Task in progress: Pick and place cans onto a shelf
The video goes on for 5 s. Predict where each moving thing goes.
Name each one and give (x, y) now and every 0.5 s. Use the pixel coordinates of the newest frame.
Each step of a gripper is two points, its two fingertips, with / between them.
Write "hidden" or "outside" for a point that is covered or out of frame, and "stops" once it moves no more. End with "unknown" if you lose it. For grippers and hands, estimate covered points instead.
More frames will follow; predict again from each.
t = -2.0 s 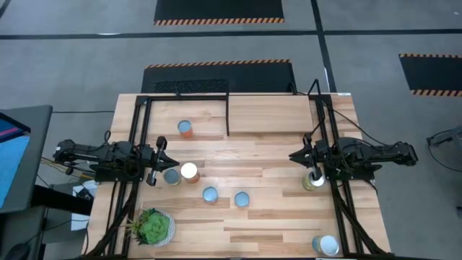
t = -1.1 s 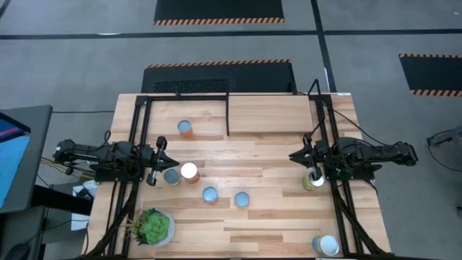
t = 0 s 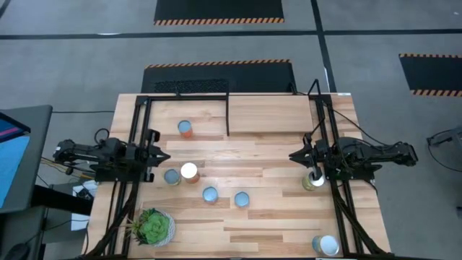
robot's left gripper: (169, 156)/(169, 156) (170, 152)/(170, 152) (171, 135)/(171, 135) (189, 131)/(189, 131) (211, 131)/(211, 131) (211, 140)/(211, 140) (202, 142)/(202, 142) stops
robot's right gripper: (290, 159)/(289, 155) (289, 153)/(289, 149) (293, 144)/(293, 140) (294, 144)/(294, 140) (293, 145)/(293, 141) (294, 148)/(293, 144) (280, 150)/(280, 146) (314, 166)/(315, 163) (317, 175)/(318, 168) (314, 175)/(315, 165) (320, 174)/(321, 165)

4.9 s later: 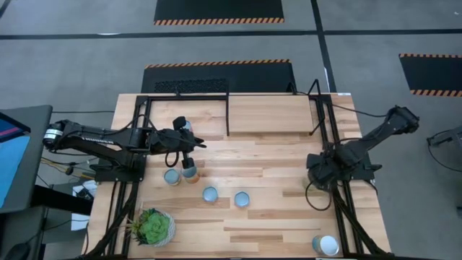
green can: (313, 181) (313, 181) (313, 181) (304, 183) (276, 160) (258, 127) (248, 110) (243, 103) stops
robot's right gripper: (320, 174)/(321, 165) (316, 176)/(317, 168) (313, 174)/(315, 168) (303, 175)/(303, 175) (285, 153)/(285, 153) (265, 112)/(265, 112) (249, 96)/(249, 96) (243, 92)/(243, 92) (243, 93)/(244, 92) (243, 93)/(244, 91) (248, 91)/(249, 87)

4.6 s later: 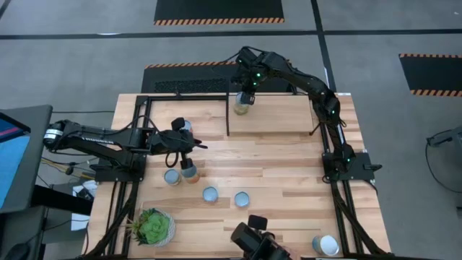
orange can with shiny white lid: (190, 173) (190, 173) (190, 173) (190, 173) (213, 162) (233, 152) (236, 149) stops
short yellow can: (172, 177) (172, 177) (172, 177) hidden (172, 177) hidden (201, 161) (209, 156) (214, 153) stops
red can: (186, 129) (186, 129) (186, 129) (186, 129) (186, 129) (186, 129) (186, 129) (186, 129) (186, 129) (192, 138) (200, 149)
robot's left gripper: (201, 142)/(201, 142) (200, 142)/(200, 142) (194, 151)/(194, 151) (173, 173)/(173, 173) (203, 168)/(203, 168) (164, 170)/(164, 170) (173, 181)/(173, 181) (170, 153)/(170, 153) (171, 121)/(171, 121) (179, 125)/(179, 125) (192, 135)/(192, 135)
robot's right gripper: (243, 93)/(244, 90) (251, 101)/(251, 96) (275, 143)/(273, 139) (282, 153)/(281, 149) stops

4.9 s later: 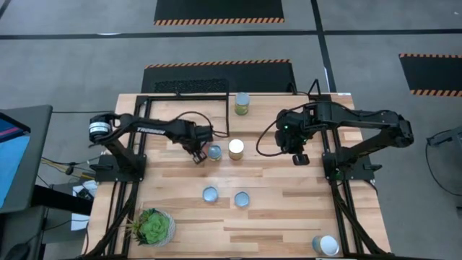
short yellow can: (214, 153) (214, 153) (219, 159) (227, 169) stops
red can: (200, 150) (203, 144) (209, 146) (219, 155) stops
robot's left gripper: (194, 146)/(194, 146) (195, 122)/(195, 122) (206, 135)/(206, 135) (234, 139)/(234, 139) (235, 129)/(235, 129) (232, 123)/(232, 123) (221, 147)/(221, 147) (201, 153)/(201, 153) (198, 146)/(198, 146) stops
robot's right gripper: (283, 154)/(282, 150) (283, 154)/(282, 150) (283, 154)/(282, 149) (283, 154)/(282, 149) (284, 154)/(283, 150) (284, 154)/(283, 150) (288, 155)/(287, 151) (296, 157)/(296, 153) (314, 133)/(316, 131) (320, 126)/(321, 126) (322, 122)/(322, 121)

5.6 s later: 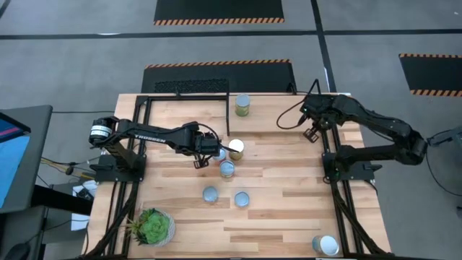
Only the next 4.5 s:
orange can with shiny white lid: (236, 149) (236, 149) (236, 149) (236, 149) (237, 150) (238, 150) (239, 150) (239, 150) (241, 146) (242, 131)
robot's left gripper: (200, 144)/(200, 144) (195, 153)/(195, 153) (198, 149)/(198, 149) (201, 155)/(201, 155) (201, 152)/(201, 153) stops
robot's right gripper: (319, 128)/(319, 127) (299, 148)/(299, 147) (250, 150)/(250, 149) (242, 149)/(242, 147) (242, 151)/(240, 149) (241, 153)/(239, 147) (242, 155)/(239, 148) (243, 153)/(243, 152) (244, 152)/(244, 152) (244, 130)/(244, 130)

